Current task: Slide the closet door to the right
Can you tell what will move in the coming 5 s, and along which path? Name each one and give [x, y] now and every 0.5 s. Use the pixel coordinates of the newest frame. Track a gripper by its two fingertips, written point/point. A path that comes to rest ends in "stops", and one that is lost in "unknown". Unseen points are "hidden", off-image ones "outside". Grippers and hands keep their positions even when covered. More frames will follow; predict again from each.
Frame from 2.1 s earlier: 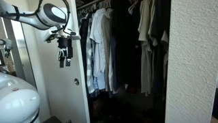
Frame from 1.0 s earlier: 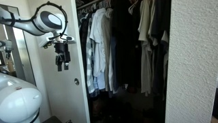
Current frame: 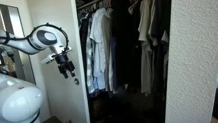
white sliding closet door: [61, 60] [61, 60] [61, 60] [61, 60] [61, 60] [61, 60] [61, 60] [62, 60] [63, 60] [65, 60] [67, 61]
gripper: [74, 76]/[67, 78] [74, 76]/[68, 78] [75, 81]/[68, 83] [76, 82]/[70, 84] [78, 80]/[72, 83] [80, 80]/[75, 84] [81, 80]/[77, 84] [82, 81]/[78, 85] [85, 83]/[81, 85] [88, 84]/[84, 87] [91, 86]/[87, 88]

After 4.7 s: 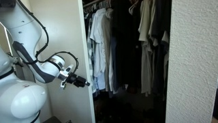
white sliding closet door: [65, 60] [69, 61] [73, 61] [76, 61] stops
gripper: [89, 85]/[86, 88] [93, 87]/[90, 89] [105, 92]/[101, 95] [111, 94]/[107, 98] [112, 95]/[107, 99] [114, 93]/[111, 99] [115, 95]/[110, 103] [116, 96]/[108, 105] [124, 94]/[113, 102] [136, 85]/[122, 93] [138, 80]/[122, 89]

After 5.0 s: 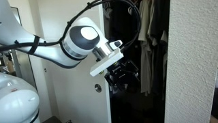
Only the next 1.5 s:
gripper: [138, 80]/[122, 89] [136, 81]/[120, 89] [118, 81]/[102, 83] [102, 75]/[84, 75]

